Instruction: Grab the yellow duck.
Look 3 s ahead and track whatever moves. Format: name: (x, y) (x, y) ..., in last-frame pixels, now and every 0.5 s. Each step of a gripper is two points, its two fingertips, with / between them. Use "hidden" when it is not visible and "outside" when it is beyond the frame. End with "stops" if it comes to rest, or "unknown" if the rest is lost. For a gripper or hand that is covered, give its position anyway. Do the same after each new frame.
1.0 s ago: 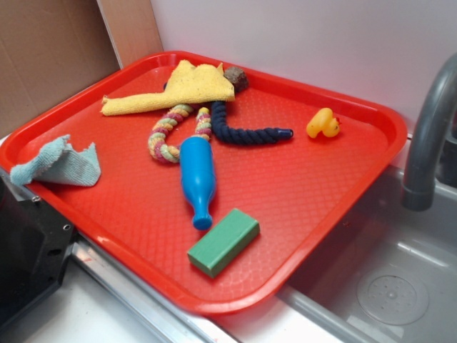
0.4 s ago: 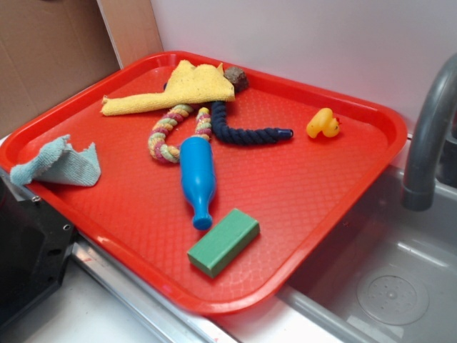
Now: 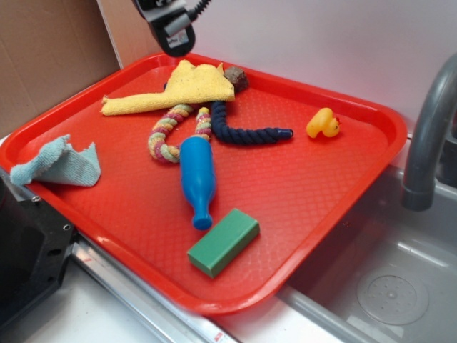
yellow rubber duck: (323, 124) (323, 124) (323, 124) (323, 124) (321, 126) (305, 113) (275, 65)
robot's right gripper: (175, 24)/(195, 51) (176, 23)/(196, 51) (284, 72)/(308, 107) (327, 102)/(353, 131) (321, 126)/(344, 150) (313, 109)/(333, 129) (172, 12)/(210, 25)

